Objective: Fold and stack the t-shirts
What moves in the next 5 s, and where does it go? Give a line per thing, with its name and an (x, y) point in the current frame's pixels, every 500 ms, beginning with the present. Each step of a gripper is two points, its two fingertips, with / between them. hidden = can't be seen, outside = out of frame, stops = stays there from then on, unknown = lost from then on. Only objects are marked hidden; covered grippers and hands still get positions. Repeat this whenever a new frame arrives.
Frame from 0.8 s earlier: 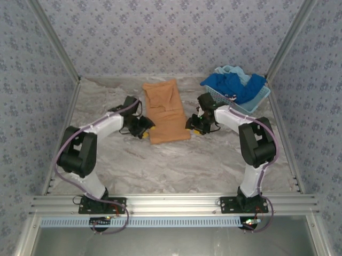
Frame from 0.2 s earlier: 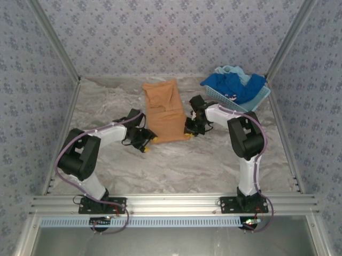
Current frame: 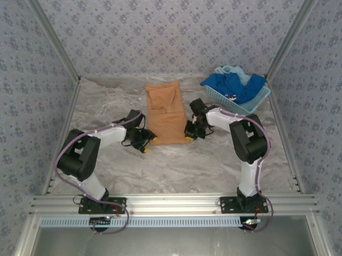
orange t-shirt: (166, 115) (175, 126) (175, 137) (174, 137) (173, 137) (173, 136) (173, 135) (173, 127) (172, 122) stops
robot's left gripper: (149, 149)/(155, 141) (154, 151)/(154, 151) (157, 165)/(157, 165) (153, 171)/(159, 167) (158, 173)/(160, 171) (160, 167)/(160, 167) (159, 156)/(159, 156) (155, 126)/(155, 126) (153, 108)/(156, 102) (158, 133)/(163, 125) (171, 144)/(173, 135)
robot's right gripper: (187, 138)/(187, 138) (192, 154)/(192, 154) (192, 163)/(200, 166) (193, 166)/(201, 169) (194, 169)/(200, 170) (194, 166)/(194, 166) (192, 161)/(192, 162) (192, 129)/(193, 129) (185, 101)/(190, 105) (193, 107)/(199, 111) (196, 126)/(202, 132)

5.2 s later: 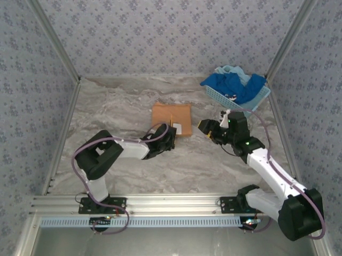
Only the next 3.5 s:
orange t-shirt: (171, 121) (166, 113) (125, 100) (106, 93) stops
robot's left gripper: (174, 140)/(175, 131) (170, 126)/(170, 125) (124, 109)/(124, 109) (109, 104)/(109, 99) (91, 101)/(97, 84) (79, 131)/(93, 116) (84, 136)/(102, 128) (87, 129)/(104, 123)
robot's right gripper: (198, 126)/(204, 132) (198, 127)/(204, 132) (197, 123)/(203, 128) (193, 121)/(200, 127) (196, 107)/(206, 115) (216, 105)/(232, 115) (233, 126)/(252, 131) (232, 122)/(250, 125)

